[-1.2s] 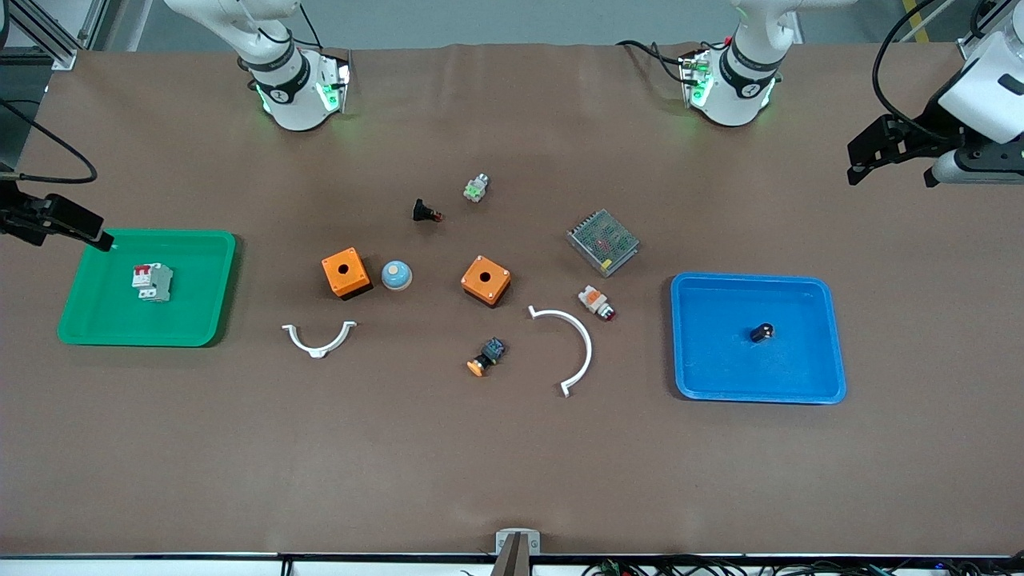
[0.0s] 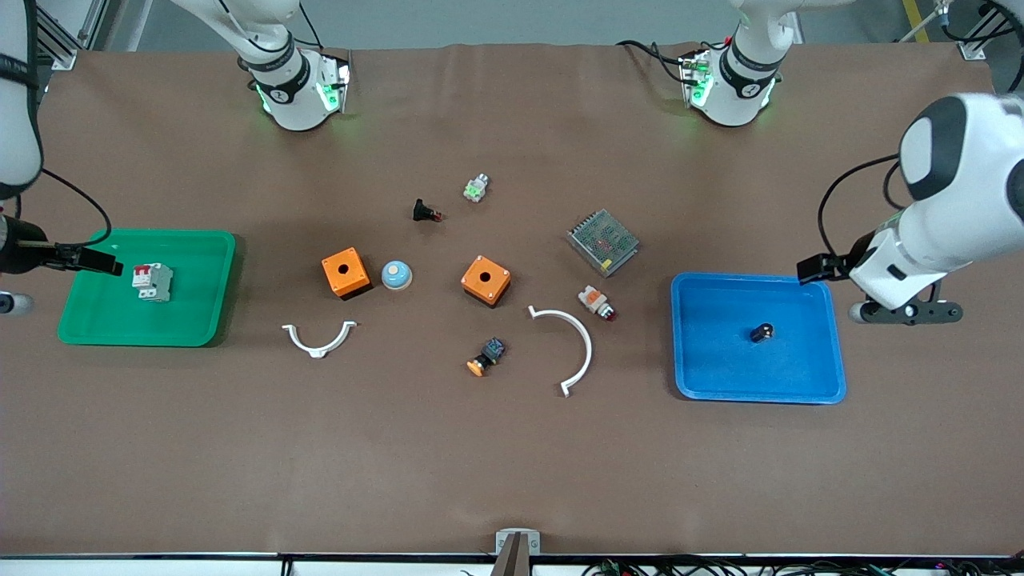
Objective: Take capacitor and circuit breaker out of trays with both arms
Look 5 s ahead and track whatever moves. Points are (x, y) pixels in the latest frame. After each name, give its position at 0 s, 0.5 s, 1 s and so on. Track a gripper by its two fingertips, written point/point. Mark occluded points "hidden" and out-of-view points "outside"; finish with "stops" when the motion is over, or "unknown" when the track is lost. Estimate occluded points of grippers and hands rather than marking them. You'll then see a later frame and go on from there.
white and red circuit breaker: (152, 282) (152, 282) (152, 282) (152, 282) (160, 283) (178, 285) (229, 290) (336, 299) (405, 301) (419, 296) (419, 296)
small black capacitor: (762, 333) (762, 333) (762, 333) (762, 333) (734, 325) (667, 306) (594, 279) (530, 253) (526, 262) (538, 261) (538, 261)
robot's left gripper: (802, 282)/(857, 282) (758, 315)/(803, 314) (743, 333)/(773, 332) (750, 336)/(765, 336) (752, 340)/(767, 340) (686, 324)/(702, 323) (583, 279)/(598, 276) (533, 252)/(546, 248) (527, 270)/(547, 262) (543, 295)/(583, 276) (641, 326)/(693, 310)
robot's right gripper: (68, 265)/(119, 270) (90, 280)/(135, 275) (108, 282)/(150, 276) (129, 284)/(160, 280) (141, 282)/(157, 280) (137, 277)/(155, 277) (219, 293)/(237, 292) (325, 297)/(344, 298) (398, 298)/(416, 301) (410, 294)/(427, 297) (379, 275)/(421, 282)

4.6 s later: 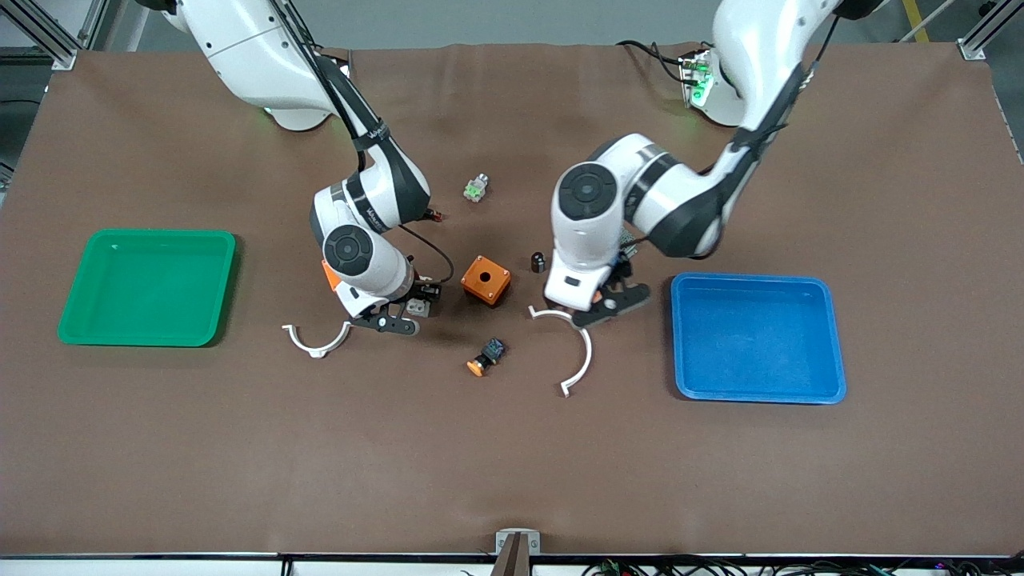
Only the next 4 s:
robot's left gripper: (563, 305)/(607, 286) (674, 323)/(730, 308) (803, 278)/(871, 271) (861, 231)/(932, 231) (870, 201)/(940, 202) (874, 194)/(944, 194) (865, 192)/(934, 193) (850, 191)/(918, 194) (854, 191)/(924, 193)
robot's right gripper: (408, 294)/(429, 297) (358, 262)/(402, 271) (248, 241)/(296, 248) (144, 243)/(195, 244) (37, 194)/(104, 195) (9, 192)/(80, 193) (13, 198)/(84, 199) (2, 210)/(74, 212) (4, 212)/(76, 214)

